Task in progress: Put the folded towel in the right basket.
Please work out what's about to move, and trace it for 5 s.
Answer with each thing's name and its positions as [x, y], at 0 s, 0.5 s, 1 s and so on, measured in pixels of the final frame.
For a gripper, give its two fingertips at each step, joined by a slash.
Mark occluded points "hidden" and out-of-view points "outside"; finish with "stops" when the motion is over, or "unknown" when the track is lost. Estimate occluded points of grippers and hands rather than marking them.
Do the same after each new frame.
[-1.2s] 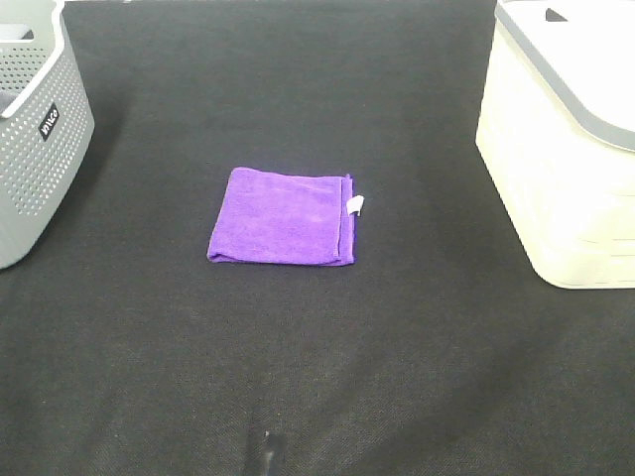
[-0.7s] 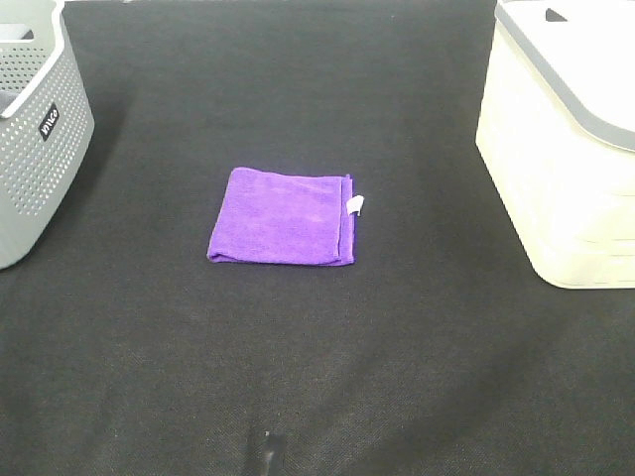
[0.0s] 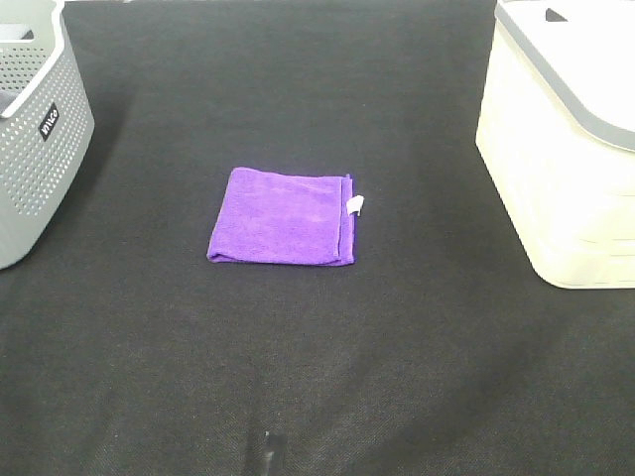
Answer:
black robot gripper: outside outside outside outside outside outside outside [319, 95]/[400, 123] [301, 174]/[370, 199] [294, 181]/[362, 206] [288, 188]/[354, 213]

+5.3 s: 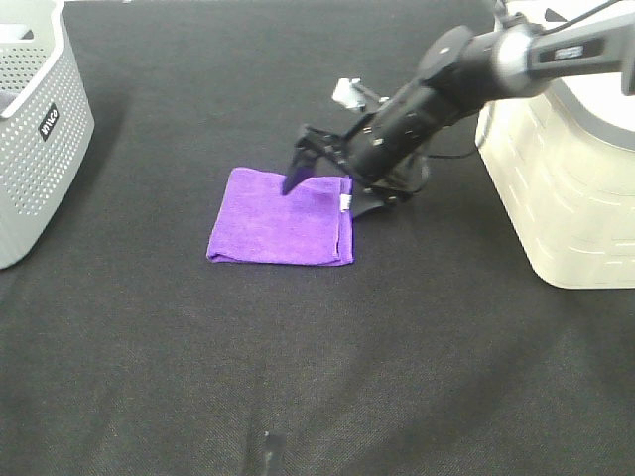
purple folded towel: [283, 218] [271, 216] [284, 174] [371, 8] [627, 12] hidden hidden hidden hidden hidden hidden
black robot gripper: [284, 193]/[349, 217] [279, 215]/[296, 216] [277, 149]/[290, 151] outside outside [608, 37]/[633, 45] outside outside outside outside outside

